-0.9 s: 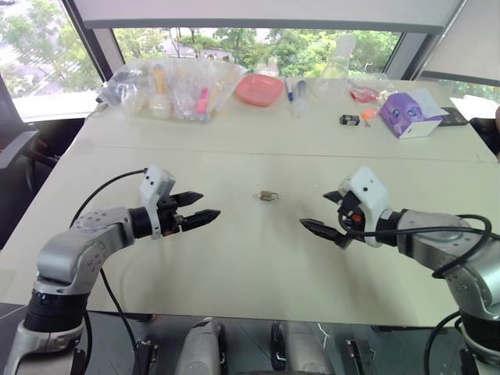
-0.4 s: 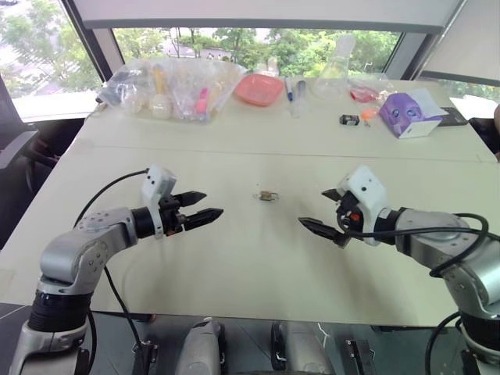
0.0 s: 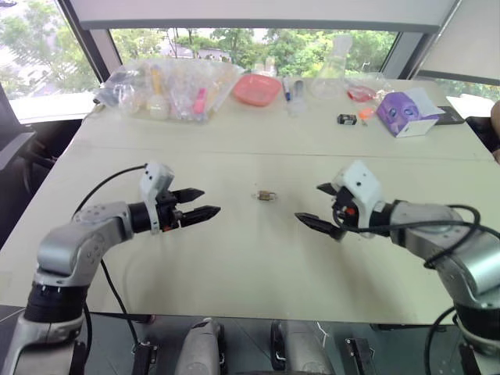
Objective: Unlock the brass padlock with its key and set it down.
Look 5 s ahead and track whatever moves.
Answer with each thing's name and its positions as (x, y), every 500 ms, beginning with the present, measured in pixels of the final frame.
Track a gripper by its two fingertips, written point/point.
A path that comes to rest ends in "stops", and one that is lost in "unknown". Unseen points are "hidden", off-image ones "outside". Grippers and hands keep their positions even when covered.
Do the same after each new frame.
brass padlock: (268, 196) (268, 196) (268, 196) (264, 186) (252, 154) (253, 151) (254, 149) (254, 147) (251, 146) stops
small silver key: (257, 196) (257, 196) (257, 196) (253, 185) (242, 155) (243, 152) (244, 149) (245, 147) (241, 146) hidden hidden
left gripper: (205, 192)/(221, 209) (199, 186)/(208, 209) (197, 186)/(209, 207) (204, 173)/(217, 193) (224, 145)/(235, 156) (232, 145)/(239, 154) (240, 146)/(244, 151) (246, 145)/(248, 149) (242, 141)/(248, 151) (245, 142)/(249, 150) (247, 144)/(250, 149)
right gripper: (316, 187)/(294, 214) (269, 179)/(260, 207) (259, 187)/(254, 209) (258, 182)/(256, 190) (249, 150)/(246, 160) (249, 147)/(246, 157) (249, 144)/(246, 155) (250, 141)/(247, 153) (246, 140)/(243, 153) (244, 139)/(241, 153) (242, 135)/(238, 157)

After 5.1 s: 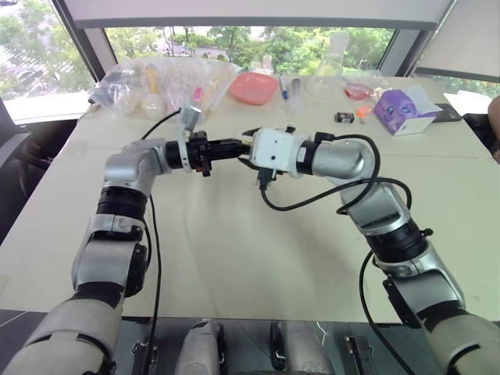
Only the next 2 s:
brass padlock: (249, 147) (250, 148) (250, 150) (248, 152) (282, 191)
left gripper: (248, 145)/(250, 149) (248, 144)/(251, 148) (248, 145)/(250, 148) (247, 145)/(249, 148) (282, 184)/(284, 187)
right gripper: (241, 134)/(237, 158) (278, 108)/(255, 143) (283, 118)/(260, 150) (285, 131)/(265, 162) (320, 192)/(303, 221)

